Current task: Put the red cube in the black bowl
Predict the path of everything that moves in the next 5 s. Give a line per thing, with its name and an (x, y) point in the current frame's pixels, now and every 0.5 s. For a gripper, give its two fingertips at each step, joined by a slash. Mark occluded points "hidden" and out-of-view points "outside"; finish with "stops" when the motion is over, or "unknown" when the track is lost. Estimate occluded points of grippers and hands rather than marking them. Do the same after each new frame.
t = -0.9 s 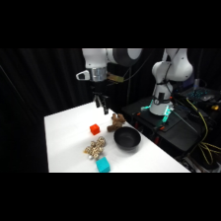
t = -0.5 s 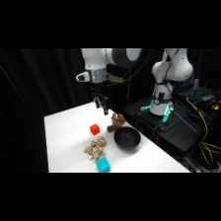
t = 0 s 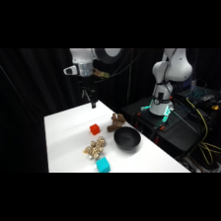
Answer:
red cube: (95, 129) (95, 129) (95, 129) (95, 129) (95, 129) (95, 130) (96, 131) (94, 126) (100, 123) (109, 119) (118, 116)
gripper: (88, 103)/(95, 108) (84, 107)/(90, 112) (85, 115)/(89, 120) (88, 120)/(93, 126) (92, 123)/(96, 129) (95, 127)/(100, 133) (96, 130)/(100, 135) (95, 128)/(97, 132) (95, 116)/(97, 120) (105, 114)/(108, 119) (119, 116)/(123, 120)

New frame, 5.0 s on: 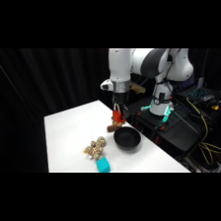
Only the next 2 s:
red cube: (118, 116) (122, 124) (121, 131) (124, 137) (124, 138)
gripper: (119, 116)/(123, 120) (122, 124)/(127, 129) (122, 131)/(127, 135) (119, 128)/(128, 136) (114, 120)/(122, 128)

